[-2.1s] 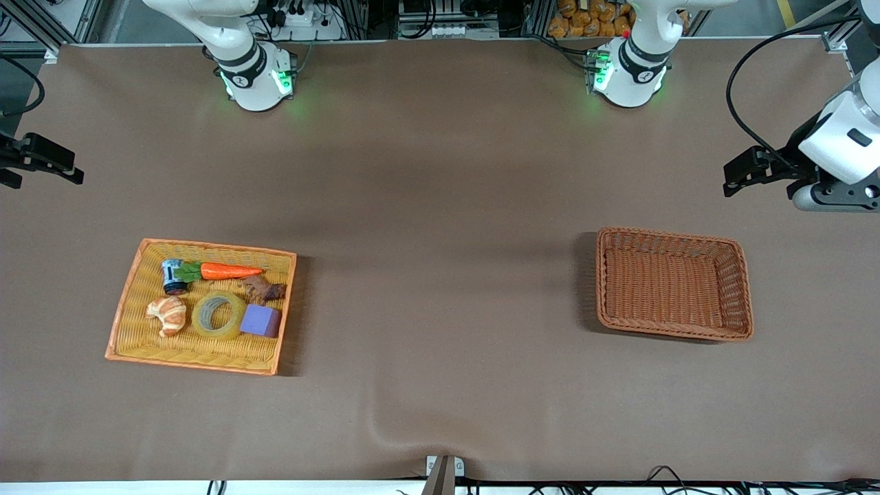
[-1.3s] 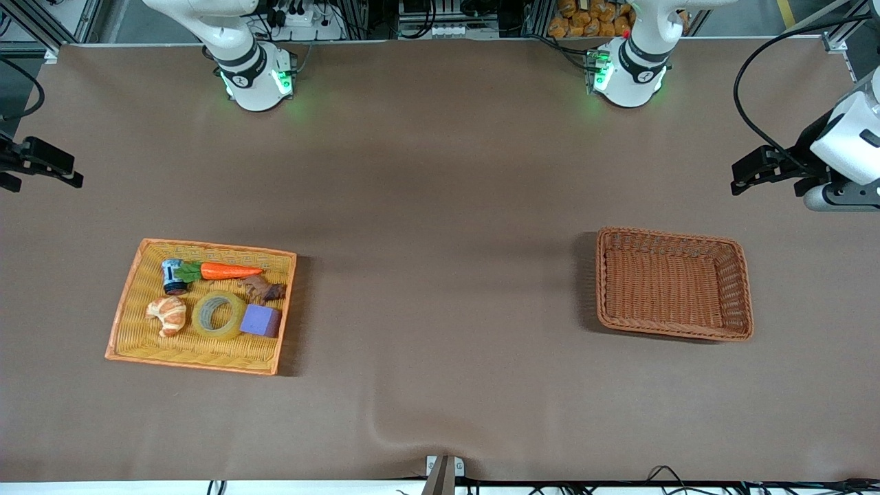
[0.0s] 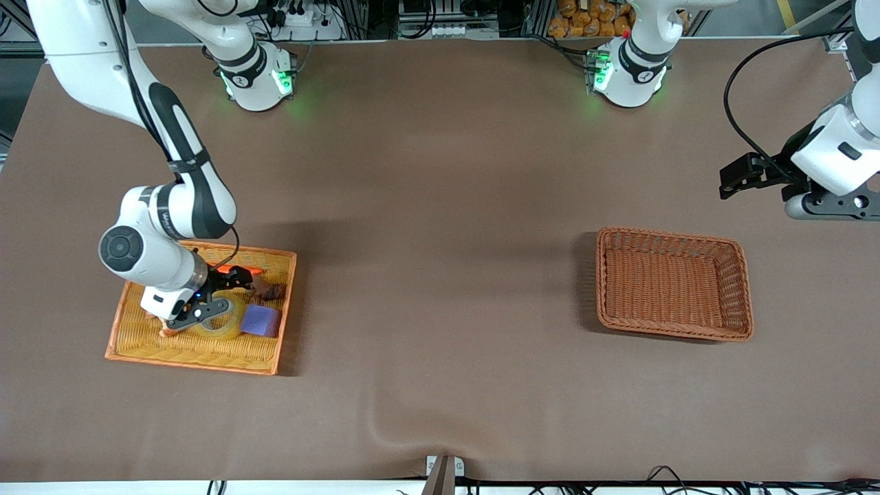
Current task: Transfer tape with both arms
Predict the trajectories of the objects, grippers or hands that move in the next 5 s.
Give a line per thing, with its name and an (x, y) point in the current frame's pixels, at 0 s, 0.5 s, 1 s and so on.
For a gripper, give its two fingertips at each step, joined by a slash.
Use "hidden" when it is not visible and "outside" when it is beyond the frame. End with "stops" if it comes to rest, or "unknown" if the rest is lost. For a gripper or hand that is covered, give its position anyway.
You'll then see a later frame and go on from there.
yellow tape roll: (219, 315) (220, 316) (219, 315) (302, 299) (385, 283) (433, 273) stops
robot's left gripper: (724, 195)/(781, 196) (722, 195)/(779, 196) (720, 196)/(777, 197) (710, 199)/(766, 202) (699, 204)/(754, 207) (683, 207)/(738, 211) (681, 207)/(736, 211) (631, 208)/(684, 209) (581, 226)/(631, 227) (539, 244)/(585, 246) (515, 259)/(559, 263)
robot's right gripper: (209, 300)/(245, 287) (221, 307)/(248, 295) (221, 303)/(230, 299) (226, 293)/(236, 288) (391, 274)/(401, 272) (447, 270)/(457, 271) (397, 276)/(436, 281) (255, 269)/(303, 273) (98, 230)/(156, 225) (32, 186)/(88, 183) (33, 182)/(87, 181)

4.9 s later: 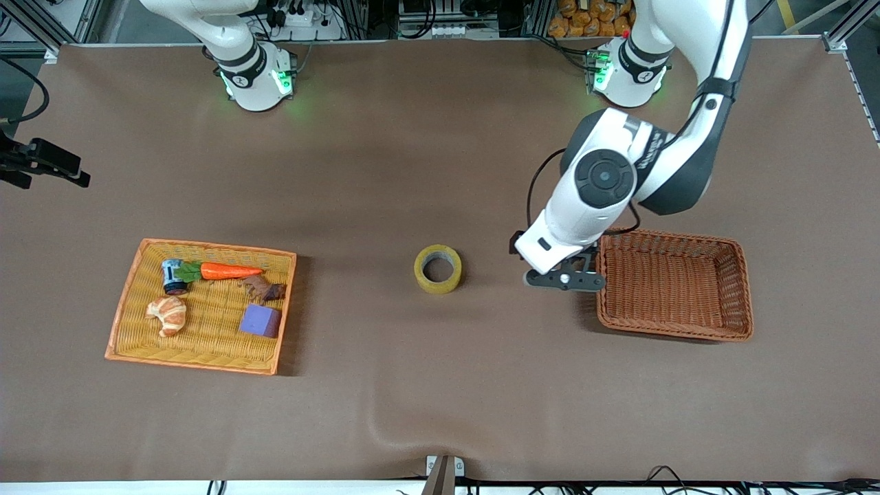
yellow tape roll: (437, 268) (437, 268) (437, 269) (437, 269) (435, 271) (489, 285) (569, 287) (641, 280) (666, 284) stops
robot's left gripper: (523, 256)/(568, 259) (470, 264)/(510, 268) (446, 263)/(483, 268) (437, 266)/(472, 270) (448, 271)/(459, 273) (481, 294)/(491, 295) (599, 284)/(609, 285) (669, 282)/(679, 282) (682, 287)/(691, 287) (676, 288)/(695, 289) (699, 274)/(746, 281)
robot's right gripper: (31, 183)/(86, 182) (32, 181)/(87, 181) (28, 180)/(84, 180) (20, 179)/(76, 179) (14, 178)/(71, 179) (11, 178)/(68, 178) (9, 177)/(66, 178) (8, 177)/(66, 178) outside/(56, 178) outside/(45, 176) outside/(42, 176)

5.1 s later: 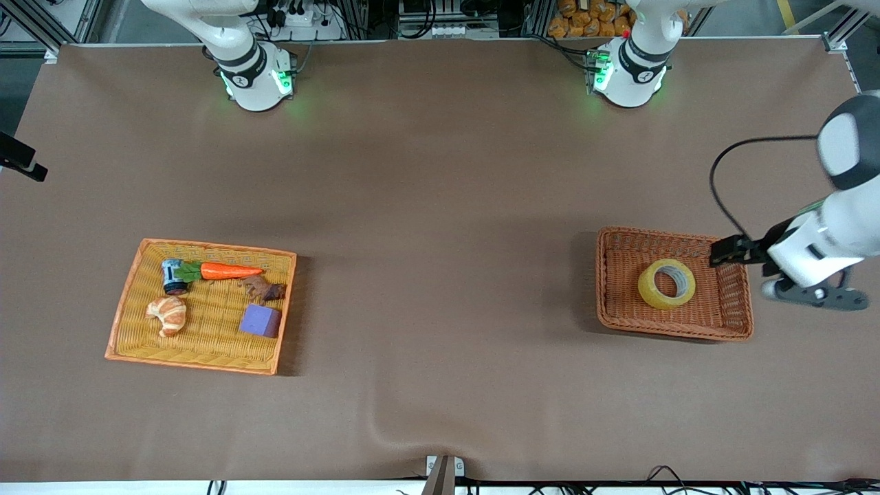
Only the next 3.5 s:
robot's left gripper: (712, 265)/(761, 272) (741, 248)/(797, 256) (754, 233)/(814, 240) (755, 219)/(817, 226) (747, 214)/(808, 219) (738, 192)/(798, 194) (739, 169)/(798, 172) (740, 161)/(800, 163)
robot's right gripper: outside/(42, 176) outside/(42, 176) outside/(43, 176) (17, 178)/(73, 179) (27, 183)/(82, 184) (25, 189)/(80, 190) (26, 193)/(81, 194) (19, 188)/(75, 189)

